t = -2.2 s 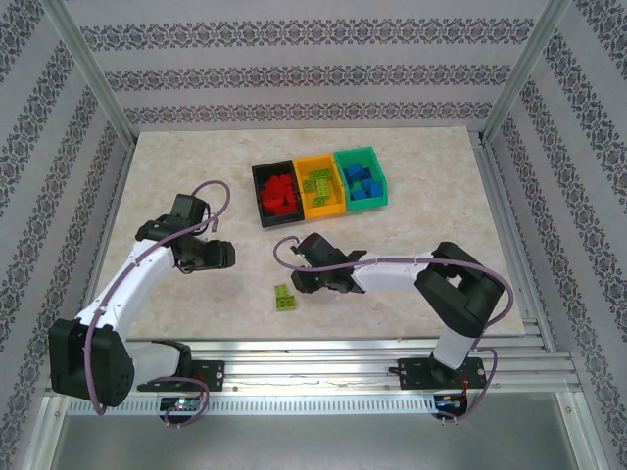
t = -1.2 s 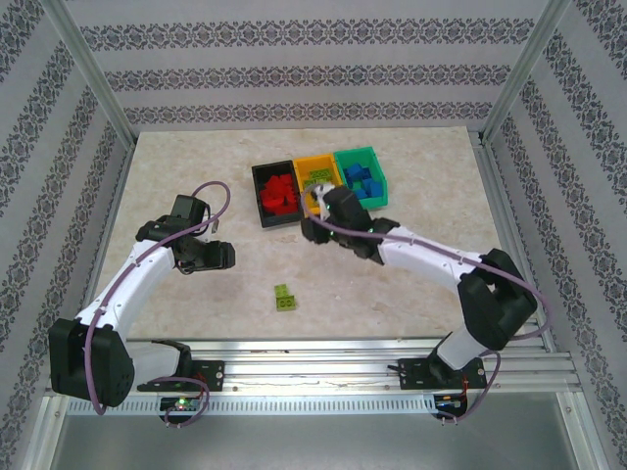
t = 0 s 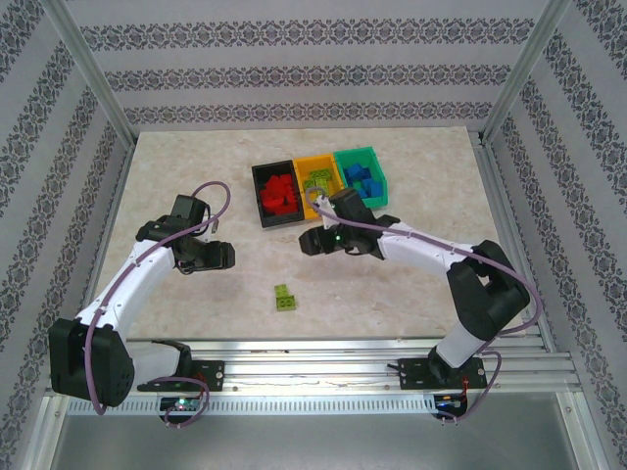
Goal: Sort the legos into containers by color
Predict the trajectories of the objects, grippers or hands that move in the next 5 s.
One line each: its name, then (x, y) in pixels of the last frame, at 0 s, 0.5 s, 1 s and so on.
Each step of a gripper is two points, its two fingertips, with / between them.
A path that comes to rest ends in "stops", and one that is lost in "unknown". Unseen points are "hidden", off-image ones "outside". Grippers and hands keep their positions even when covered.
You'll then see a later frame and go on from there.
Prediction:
small lime green lego brick: (281, 291) hidden hidden hidden hidden hidden hidden hidden (326, 176) stops
robot's right gripper: (302, 243)/(317, 239) (276, 290)/(290, 284) (274, 290)/(290, 282) (270, 295)/(283, 287) (274, 288)/(284, 283) (291, 238)/(300, 236) (313, 196)/(321, 197) (313, 188)/(328, 190) (314, 230)/(329, 229) (300, 278)/(315, 271) (291, 307)/(307, 298)

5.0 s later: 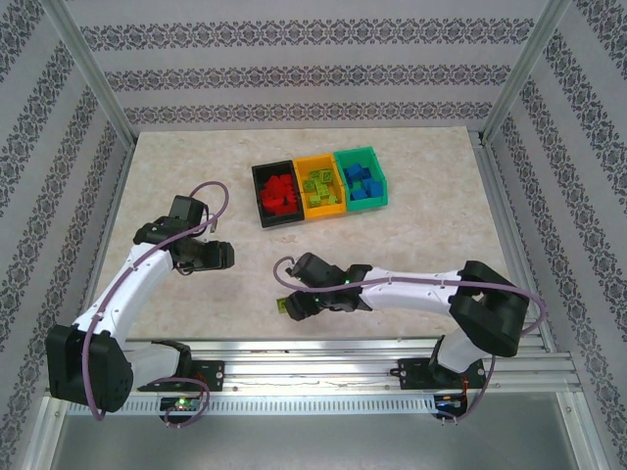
wide lime green lego brick: (287, 305) hidden hidden hidden hidden hidden hidden (305, 175) stops
robot's left gripper: (206, 262)/(228, 260) (206, 262)/(228, 260) (206, 262)/(228, 260) (206, 262)/(228, 260) (205, 262)/(228, 260) (205, 262)/(227, 260) (205, 262)/(227, 260) (205, 262)/(228, 260) (206, 260)/(228, 259) (188, 246)/(222, 240) (162, 248)/(198, 238)
robot's right gripper: (291, 307)/(307, 297) (277, 312)/(296, 302) (269, 313)/(289, 301) (274, 313)/(287, 303) (289, 249)/(304, 244) (304, 175)/(319, 174) (300, 169)/(319, 169) (327, 188)/(349, 186) (379, 203)/(408, 202) (422, 210)/(458, 219) (424, 216)/(459, 224)

